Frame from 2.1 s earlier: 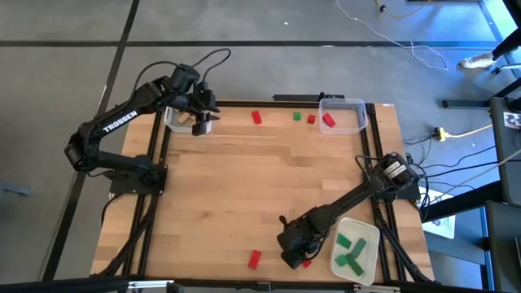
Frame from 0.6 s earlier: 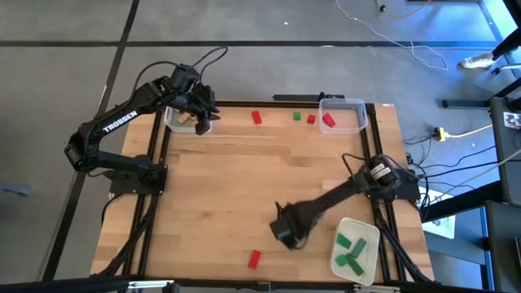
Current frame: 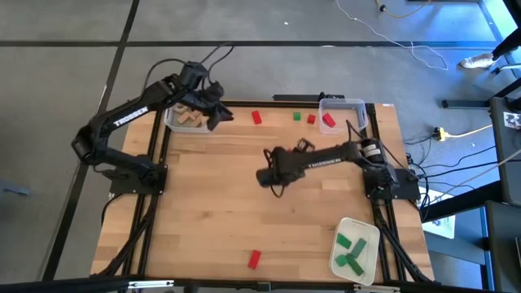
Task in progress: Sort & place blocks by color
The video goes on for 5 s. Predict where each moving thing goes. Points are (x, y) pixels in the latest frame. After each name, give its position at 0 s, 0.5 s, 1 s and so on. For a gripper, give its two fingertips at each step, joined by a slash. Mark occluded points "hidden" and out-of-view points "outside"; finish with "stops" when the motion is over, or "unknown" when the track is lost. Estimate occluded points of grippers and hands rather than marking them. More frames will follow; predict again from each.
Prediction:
small red block: hidden hidden hidden (269, 126) (270, 121) (271, 120) (275, 114) (280, 107) hidden (337, 110) (338, 116)
robot's left gripper: (232, 114)/(233, 118) (252, 110)/(252, 114) (250, 108)/(250, 113) (251, 113)/(249, 118) (252, 109)/(251, 111) (255, 103)/(256, 107) (252, 105)/(252, 109) (241, 99)/(242, 104) (236, 98)/(237, 103) stops
robot's right gripper: (295, 159)/(299, 154) (301, 136)/(303, 130) (284, 146)/(287, 139) (276, 133)/(279, 126) (277, 129)/(280, 122) (277, 129)/(280, 122) (279, 129)/(282, 123) (292, 104)/(296, 99) (315, 102)/(320, 98) (340, 116)/(345, 113) (341, 122)/(347, 118)

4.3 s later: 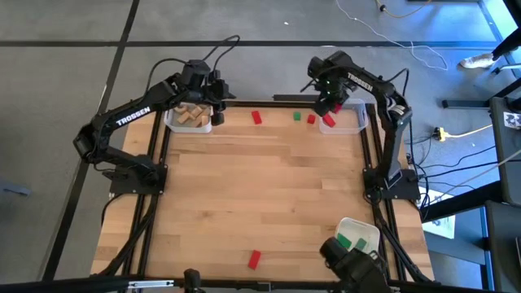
small red block: (336, 108) (338, 114) (339, 120) stops
robot's right gripper: (333, 111)/(338, 107) (342, 121)/(348, 117) (341, 123)/(347, 119) (324, 113)/(330, 109) (289, 101)/(294, 96) (286, 108)/(290, 102) (287, 105)/(294, 103) (291, 110)/(298, 109) (294, 115)/(301, 114) stops

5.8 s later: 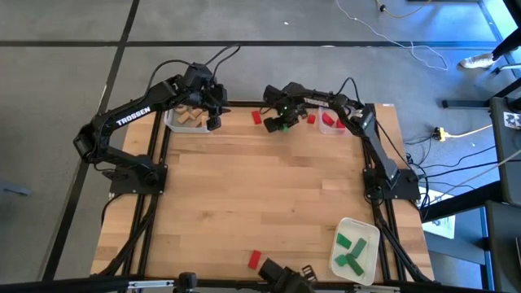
small green block: (285, 129) (282, 127) (282, 126) (283, 126) hidden hidden hidden hidden hidden (359, 230) (358, 232)
robot's right gripper: (282, 129)/(289, 127) (279, 130)/(286, 127) (279, 130)/(285, 128) (280, 131)/(285, 129) (294, 145)/(298, 141) (299, 168)/(301, 164) (297, 180)/(299, 175) (314, 179)/(319, 175) (355, 216)/(362, 213) (354, 241)/(360, 238) (355, 241)/(362, 237)

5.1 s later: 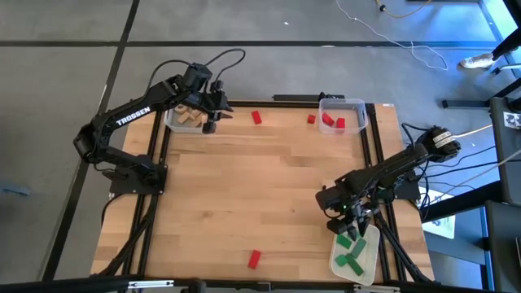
robot's left gripper: (233, 112)/(233, 117) (233, 111)/(232, 116) (232, 110)/(231, 115) (231, 110)/(231, 114) (230, 104)/(231, 109) (242, 100)/(245, 102) (248, 109)/(251, 111) (248, 112)/(251, 114) (248, 113)/(251, 114) (250, 117)/(256, 119) (251, 118)/(259, 120)
robot's right gripper: (354, 241)/(362, 237) (349, 243)/(356, 239) (319, 185)/(326, 181) (324, 127)/(333, 124) (309, 114)/(316, 110) (302, 112)/(308, 108) stops

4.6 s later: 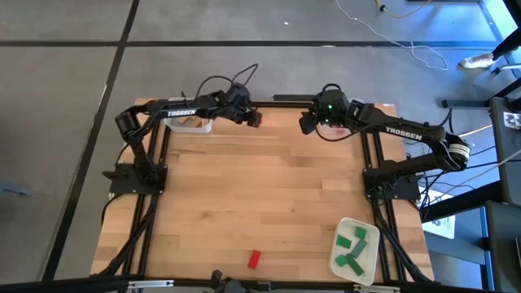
robot's left gripper: (250, 118)/(258, 120) (250, 117)/(258, 120) (248, 116)/(255, 121) (259, 143)/(261, 146) (237, 147)/(242, 153) (230, 164)/(236, 171) (233, 189)/(241, 195) (251, 227)/(257, 235) (260, 249)/(267, 258) (246, 249)/(255, 256) (250, 257)/(260, 264)
robot's right gripper: (302, 112)/(308, 108) (302, 112)/(308, 108) (302, 113)/(308, 108) (302, 113)/(308, 108) (302, 112)/(308, 108) (302, 113)/(308, 108) (294, 136)/(295, 128) (294, 146)/(293, 139) stops

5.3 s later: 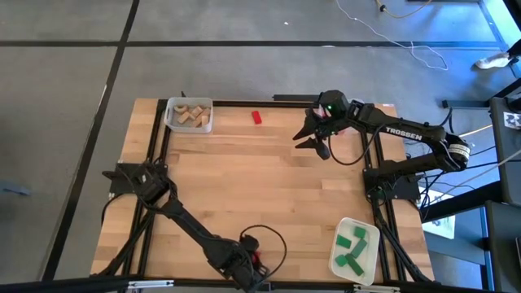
long red block: (254, 260) (254, 260) (257, 260) hidden hidden hidden (266, 265) (266, 265) hidden hidden hidden
robot's left gripper: (248, 259)/(257, 266) (251, 258)/(260, 265) (253, 255)/(262, 260) (261, 256)/(270, 261) (264, 254)/(274, 259) (264, 257)/(271, 266) (261, 258)/(265, 268) (259, 259)/(261, 268) (259, 251)/(262, 257) (259, 239)/(262, 245) (255, 211)/(259, 217)

